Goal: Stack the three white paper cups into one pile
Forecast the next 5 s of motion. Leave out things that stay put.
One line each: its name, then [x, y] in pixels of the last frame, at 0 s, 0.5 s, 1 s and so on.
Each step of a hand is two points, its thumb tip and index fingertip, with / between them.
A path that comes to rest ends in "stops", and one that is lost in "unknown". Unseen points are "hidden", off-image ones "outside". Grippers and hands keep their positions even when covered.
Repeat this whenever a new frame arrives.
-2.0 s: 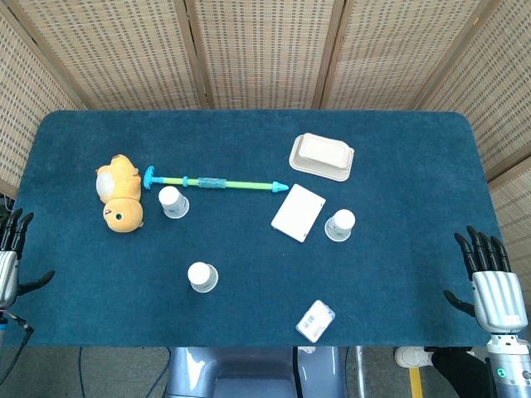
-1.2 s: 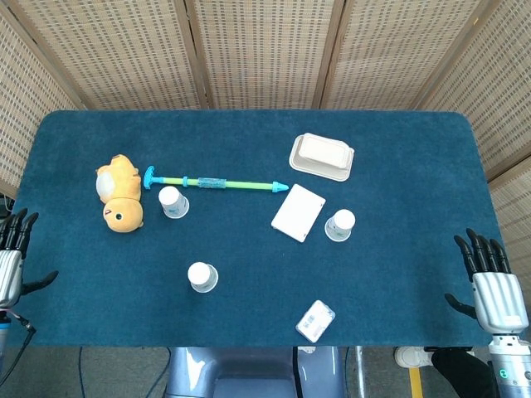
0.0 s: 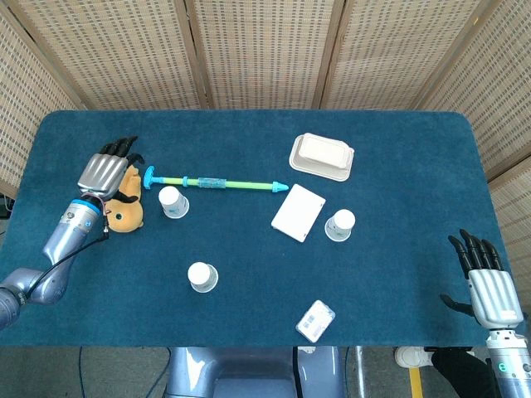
white paper cup: [173, 202] [173, 202] [175, 203] [197, 226] [194, 261] [188, 270] [197, 271] [201, 276] stops
left robot hand: [137, 198]/[144, 162] [159, 211]/[173, 177] [168, 212]/[179, 184] [182, 237]/[198, 208] [176, 272]/[195, 245] [170, 280]/[190, 254] [181, 281]/[204, 254] [179, 277]/[211, 231] [118, 265]/[121, 213] [94, 274]/[92, 221] [93, 271]/[91, 218]
right robot hand: [441, 295]/[450, 236] [444, 294]/[454, 235] [448, 293]/[460, 233] [446, 294]/[458, 234] [445, 294]/[456, 235] [443, 295]/[454, 236] [444, 295]/[455, 236] [444, 296]/[455, 236] [445, 294]/[455, 235] [417, 265]/[415, 221] [376, 246]/[370, 205]

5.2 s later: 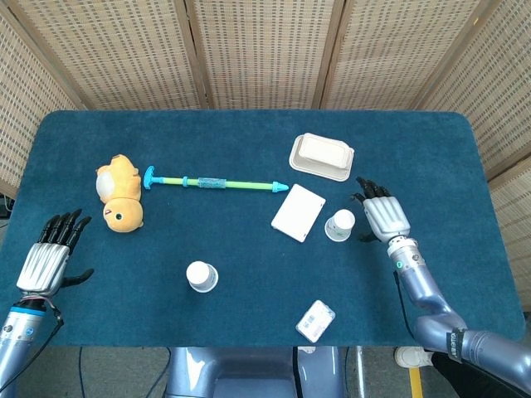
white paper cup: [340, 226] [340, 227] [334, 228] [308, 241] [269, 261] [262, 256] [264, 252] [261, 257] stops
left robot hand: [93, 270]/[90, 217] [96, 271]/[93, 218] [96, 271]/[93, 218] [94, 272]/[92, 218] [91, 273]/[88, 219] [92, 274]/[90, 220] [94, 274]/[93, 221] [95, 274]/[95, 221] [98, 271]/[97, 219] [130, 256]/[136, 214] [192, 239]/[206, 209]
right robot hand: [359, 239]/[352, 198] [352, 239]/[345, 205] [342, 237]/[338, 211] [318, 251]/[312, 223] [283, 272]/[271, 242] [274, 265]/[263, 238] [281, 260]/[266, 227] [288, 264]/[266, 219] [354, 260]/[343, 209] [413, 280]/[415, 230] [423, 278]/[430, 227]

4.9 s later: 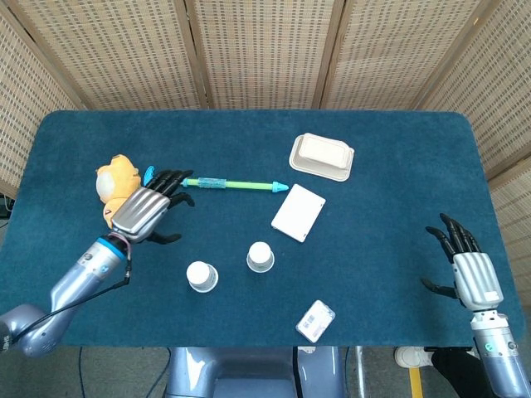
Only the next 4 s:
white paper cup: [261, 257] [261, 257] [260, 257] [255, 254] [244, 246] [204, 262] [186, 273] [196, 272] [200, 274]
left robot hand: [181, 236]/[193, 205] [224, 251]/[245, 222] [242, 262]/[267, 233] [241, 260]/[262, 235] [225, 253]/[245, 227] [183, 271]/[202, 245] [166, 279]/[185, 254] [173, 276]/[197, 244] [168, 274]/[197, 221]
right robot hand: [421, 279]/[426, 228] [432, 274]/[442, 223] [440, 271]/[455, 220] [446, 269]/[462, 220] [444, 270]/[459, 221] [437, 273]/[448, 224] stops

